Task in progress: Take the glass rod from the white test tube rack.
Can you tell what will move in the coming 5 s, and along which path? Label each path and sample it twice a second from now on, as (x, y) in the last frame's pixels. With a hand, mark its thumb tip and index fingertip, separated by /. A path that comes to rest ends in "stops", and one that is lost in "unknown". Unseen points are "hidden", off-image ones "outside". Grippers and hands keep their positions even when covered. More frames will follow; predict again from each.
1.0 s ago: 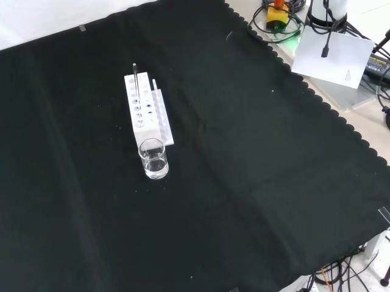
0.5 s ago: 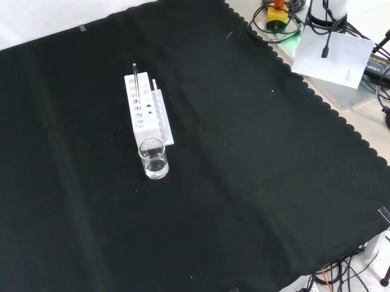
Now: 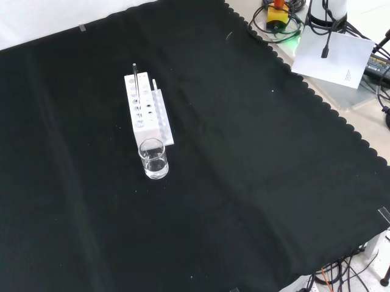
white five-fingered robot hand: outside outside outside (136, 7)/(89, 0) (138, 11)/(90, 1) (139, 22)/(92, 12) (142, 38)/(97, 31) (146, 52)/(102, 47) (148, 62)/(107, 60) (148, 70)/(111, 70) (148, 73)/(123, 75)

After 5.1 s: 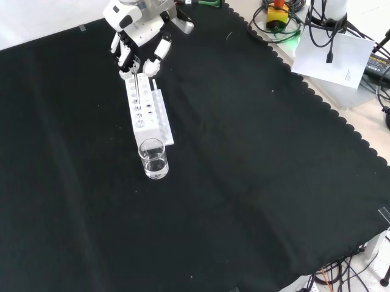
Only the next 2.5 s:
clear glass rod: (138, 97) (140, 96) (138, 96) (134, 93) (131, 76) (133, 53)
white five-fingered robot hand: (148, 73)/(126, 76) (143, 72)/(133, 75) (140, 73)/(131, 76) (139, 70)/(129, 73) (138, 51)/(128, 53) (143, 24)/(131, 26)

